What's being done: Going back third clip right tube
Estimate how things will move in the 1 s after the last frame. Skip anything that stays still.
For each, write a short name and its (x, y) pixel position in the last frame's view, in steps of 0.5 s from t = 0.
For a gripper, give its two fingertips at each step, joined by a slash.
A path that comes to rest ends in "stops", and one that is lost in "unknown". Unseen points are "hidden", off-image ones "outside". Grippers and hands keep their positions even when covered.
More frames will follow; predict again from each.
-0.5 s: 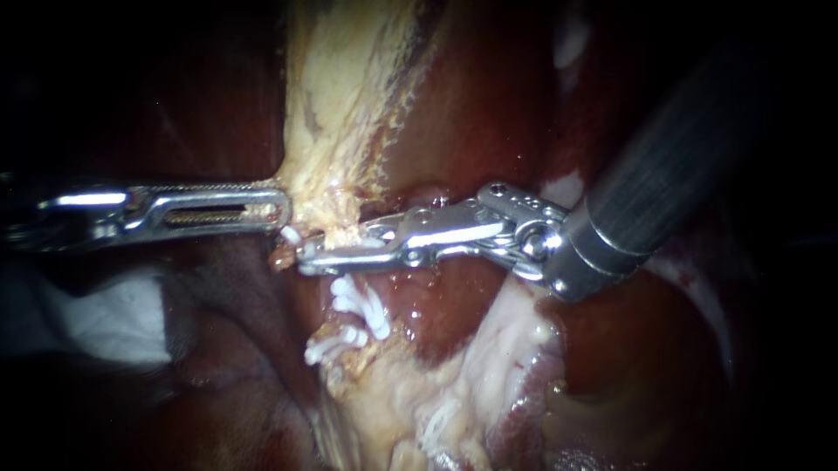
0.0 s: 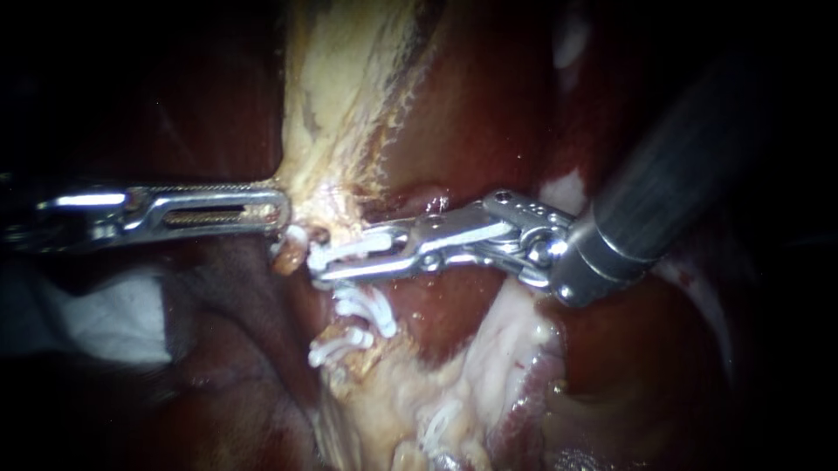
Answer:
right gripper: (316, 250)/(314, 280) (367, 233)/(371, 288) (441, 227)/(449, 301)

